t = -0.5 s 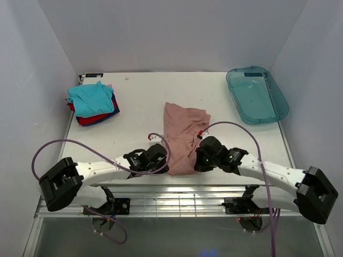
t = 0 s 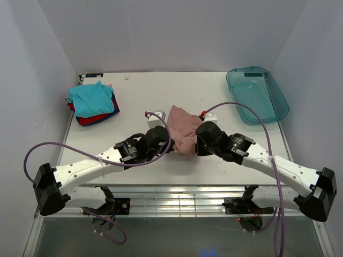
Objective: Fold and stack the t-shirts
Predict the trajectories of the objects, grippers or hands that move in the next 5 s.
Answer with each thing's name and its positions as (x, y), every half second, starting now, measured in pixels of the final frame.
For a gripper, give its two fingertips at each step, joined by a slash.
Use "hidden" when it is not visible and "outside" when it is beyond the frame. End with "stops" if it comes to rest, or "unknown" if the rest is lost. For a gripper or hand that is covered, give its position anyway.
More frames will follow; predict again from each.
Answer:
pink printed t-shirt: (185, 131) (187, 129) (189, 128) (190, 127) (190, 127) (190, 126) (190, 126) (190, 127) (190, 127) (190, 127) (192, 128)
robot's left gripper: (173, 142)/(173, 142) (170, 124)/(170, 124) (177, 114)/(177, 114) (168, 101)/(183, 100) (155, 117)/(170, 116) (155, 119)/(168, 117) (156, 125)/(169, 123) (159, 123)/(171, 120) (165, 124)/(174, 119) (170, 125)/(178, 119) (184, 128)/(193, 123)
robot's right gripper: (196, 148)/(196, 148) (202, 135)/(202, 135) (207, 125)/(208, 125) (205, 105)/(216, 106) (200, 113)/(200, 113) (193, 121)/(194, 121) (199, 107)/(200, 107) (197, 124)/(197, 124) (197, 131)/(198, 131) stops

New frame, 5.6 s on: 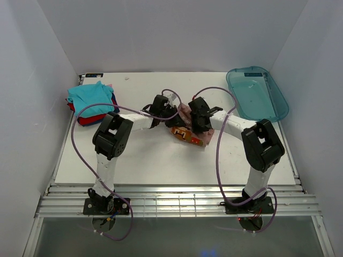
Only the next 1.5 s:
pink printed t-shirt: (192, 126) (146, 89) (115, 86) (98, 84)
robot's left gripper: (184, 125)/(184, 125) (145, 89)/(146, 89) (107, 84)/(108, 84) (86, 86)/(87, 86)
robot's right gripper: (196, 130)/(201, 129) (199, 127)/(205, 126) (203, 141)/(209, 141) (203, 143)/(209, 142)

